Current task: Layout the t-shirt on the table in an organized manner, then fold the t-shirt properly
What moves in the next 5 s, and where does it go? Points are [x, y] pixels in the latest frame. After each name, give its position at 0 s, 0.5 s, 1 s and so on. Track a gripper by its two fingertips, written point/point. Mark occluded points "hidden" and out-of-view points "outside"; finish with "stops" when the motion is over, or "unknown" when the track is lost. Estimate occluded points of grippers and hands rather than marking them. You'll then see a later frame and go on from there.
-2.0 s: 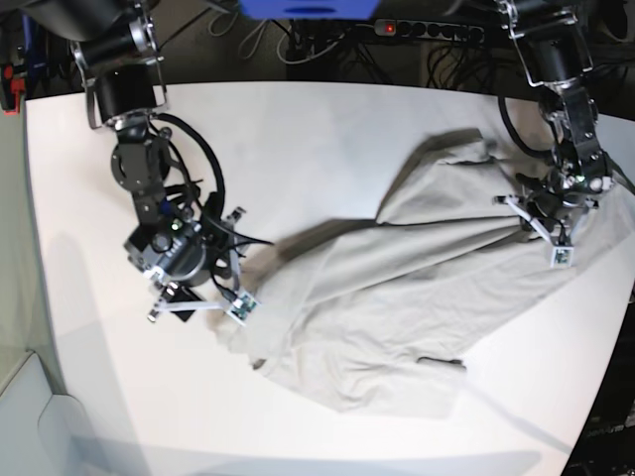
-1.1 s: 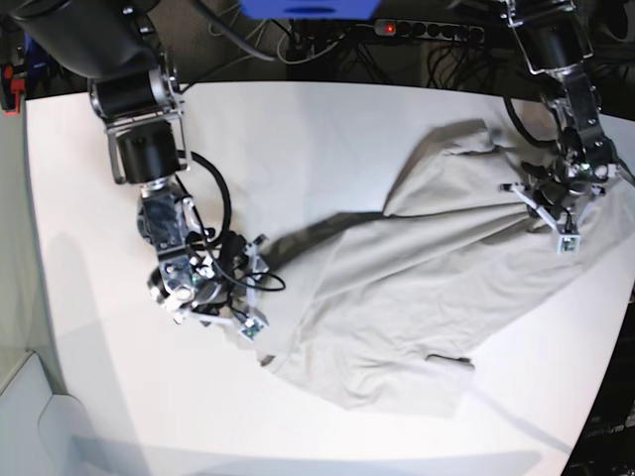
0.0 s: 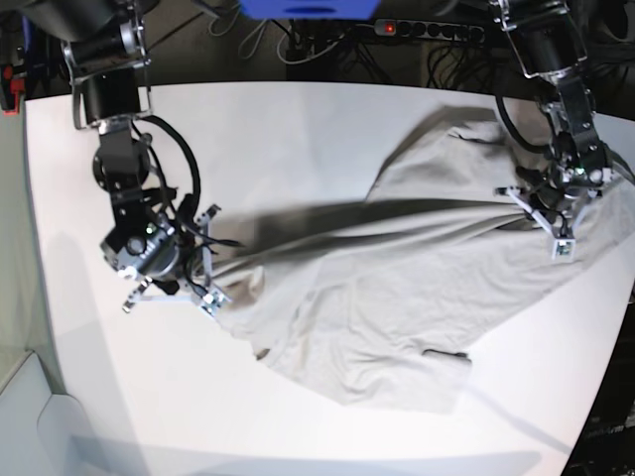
light grey t-shirt: [425, 266] [410, 258] [405, 254] [402, 253] [402, 253] [402, 253] [392, 251] [348, 244] [313, 238] [319, 240] [336, 247]
robot's left gripper: [525, 206]/[524, 206] [515, 225]/[515, 225] [516, 234]/[516, 234] [515, 211]/[515, 211] [513, 181]/[513, 181] [518, 183]/[518, 183] [521, 200]/[520, 200] [518, 213]/[518, 213] [509, 175]/[509, 175] [512, 150]/[512, 150] [512, 165]/[512, 165]
robot's right gripper: [191, 271]/[189, 274] [178, 234]/[176, 237] [185, 189]/[184, 196] [147, 196]/[141, 223] [217, 299]/[207, 324] [218, 279]/[217, 280] [161, 244]/[161, 245] [126, 231]/[126, 232] [230, 232]/[230, 232] [271, 253]/[271, 254] [290, 305]/[289, 306]

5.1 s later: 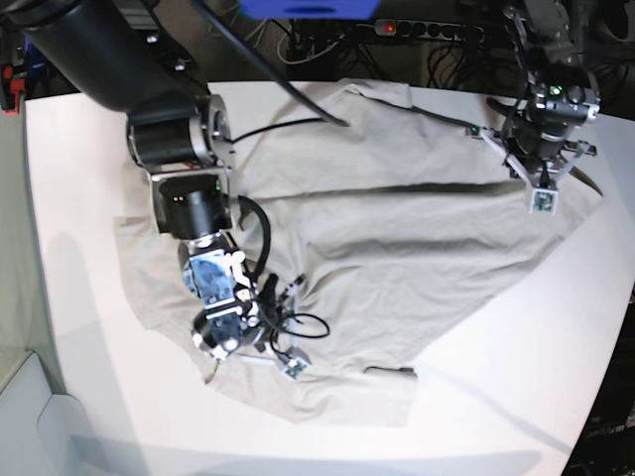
light grey t-shirt: [339, 248] [339, 248] [339, 248] [344, 257] [347, 264] stops
robot's left gripper: [512, 173]/[511, 173] [497, 184]/[496, 184] [506, 151]/[505, 151] [486, 146]/[486, 146] [383, 139]/[383, 139] [402, 144]/[381, 135] [400, 127]/[379, 118] [397, 126]/[377, 117] [396, 129]/[363, 115] [376, 141]/[354, 133] [381, 101]/[378, 100]
robot's right gripper: [284, 317]/[283, 318] [250, 301]/[249, 301] [270, 234]/[270, 235] [290, 264]/[290, 265] [291, 277]/[291, 278] stops

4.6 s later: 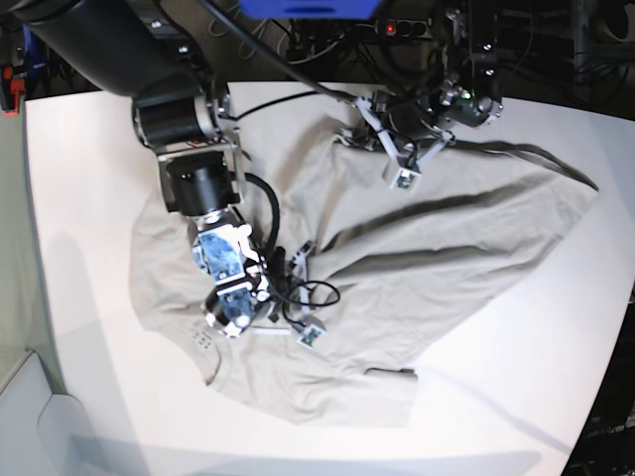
robot's left gripper: [363, 132]/[360, 131] [394, 89]/[392, 88] [406, 17]/[406, 16] [395, 2]/[394, 2] [421, 33]/[421, 33] [394, 70]/[393, 69] [380, 87]/[374, 84] [371, 97]/[356, 86] [519, 156]/[512, 155] [549, 181]/[548, 181] [530, 229]/[530, 229]
robot's right gripper: [291, 278]/[290, 278] [290, 280]/[290, 280] [290, 281]/[290, 281] [289, 281]/[289, 282] [282, 283]/[281, 284] [243, 299]/[243, 299] [199, 275]/[178, 301] [196, 237]/[174, 264] [198, 228]/[176, 256] [206, 217]/[184, 244] [201, 212]/[179, 239]

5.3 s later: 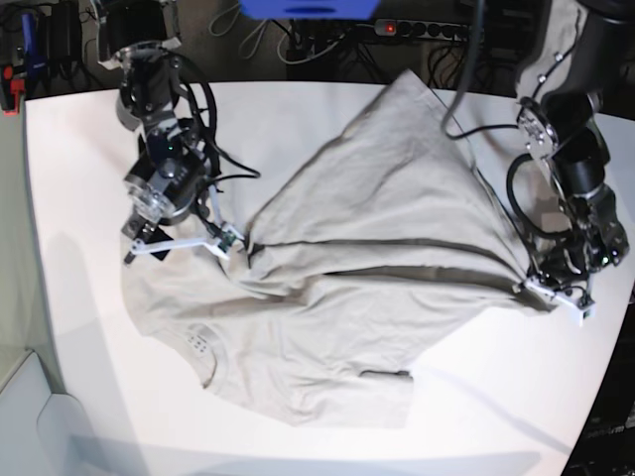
light grey t-shirt: [338, 262] [338, 265] [338, 265] [338, 265] [339, 265] [351, 261] [402, 229] [402, 229] [402, 229] [398, 229] [329, 235]
robot's left gripper: [530, 277]/[530, 277] [577, 382]/[576, 382] [481, 247]/[480, 247] [403, 157]/[374, 151] [417, 156]/[416, 156] [492, 145]/[492, 145] [596, 118]/[596, 119] [599, 119]/[599, 119] [597, 104]/[596, 104] [596, 83]/[596, 83] [600, 92]/[600, 92]
robot's right gripper: [187, 209]/[166, 237] [167, 219]/[143, 245] [145, 219]/[121, 244] [146, 217]/[123, 243] [154, 203]/[131, 229] [155, 204]/[132, 229] [190, 201]/[167, 228] [252, 238]/[241, 256] [314, 305]/[314, 305] [309, 298]/[309, 298] [173, 322]/[173, 322]

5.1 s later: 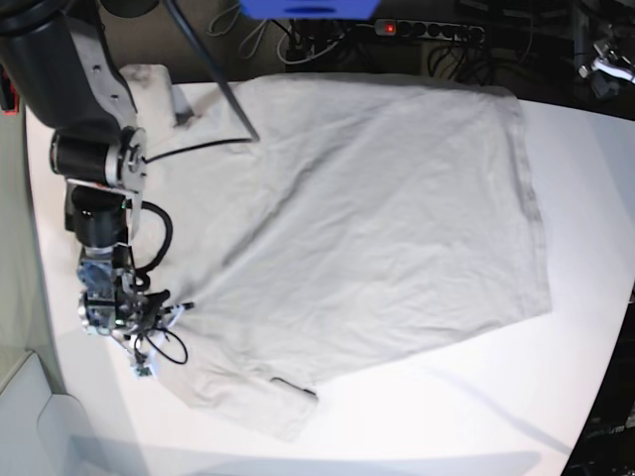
light grey t-shirt: [312, 236] [310, 236] [310, 236] [310, 236] [310, 236] [310, 236] [314, 242] [321, 250] stops
robot's left gripper: [600, 92]/[599, 92] [581, 86]/[565, 90] [554, 117]/[510, 127] [531, 111]/[486, 123] [534, 106]/[486, 115] [504, 156]/[454, 163] [500, 182]/[448, 186] [515, 236]/[468, 247] [581, 210]/[526, 219] [567, 100]/[515, 108] [582, 118]/[532, 128]
robot's right gripper: [163, 324]/[162, 325] [175, 313]/[175, 314] [172, 268]/[171, 269] [163, 264]/[162, 264] [164, 264]/[163, 265] [163, 263]/[163, 264] [161, 263]/[161, 264] [155, 256]/[154, 257] [156, 252]/[155, 253] stops

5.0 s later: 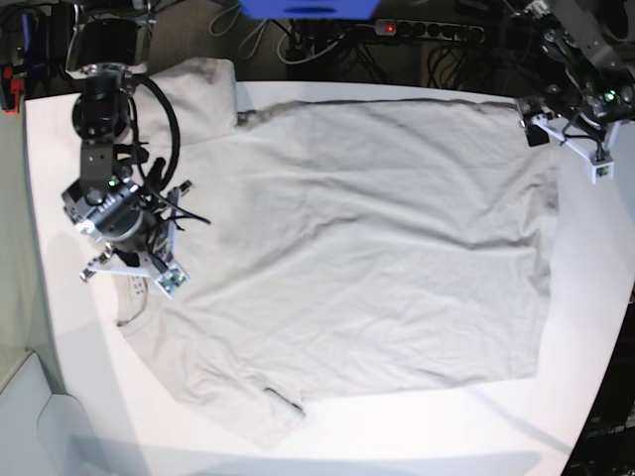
light grey t-shirt: [321, 250] [321, 250] [323, 250] [327, 249] [330, 248] [332, 248] [332, 248] [335, 251] [340, 282] [348, 349] [363, 402]
robot's left gripper: [582, 118]/[532, 128] [570, 118]/[523, 129] [553, 125]/[532, 131] [551, 135]/[548, 136] [558, 147]/[556, 148] [558, 149]/[556, 149] [559, 147]/[556, 147] [559, 146]/[557, 147] [586, 207]/[583, 208] [609, 337]/[607, 338] outside
robot's right gripper: [161, 253]/[160, 253] [160, 251]/[159, 252] [160, 254]/[159, 255] [156, 209]/[156, 209] [158, 139]/[132, 159] [166, 107]/[141, 126] [173, 110]/[148, 128] [168, 135]/[166, 137] [137, 205]/[134, 207] [105, 349]/[102, 350] [122, 445]/[118, 447]

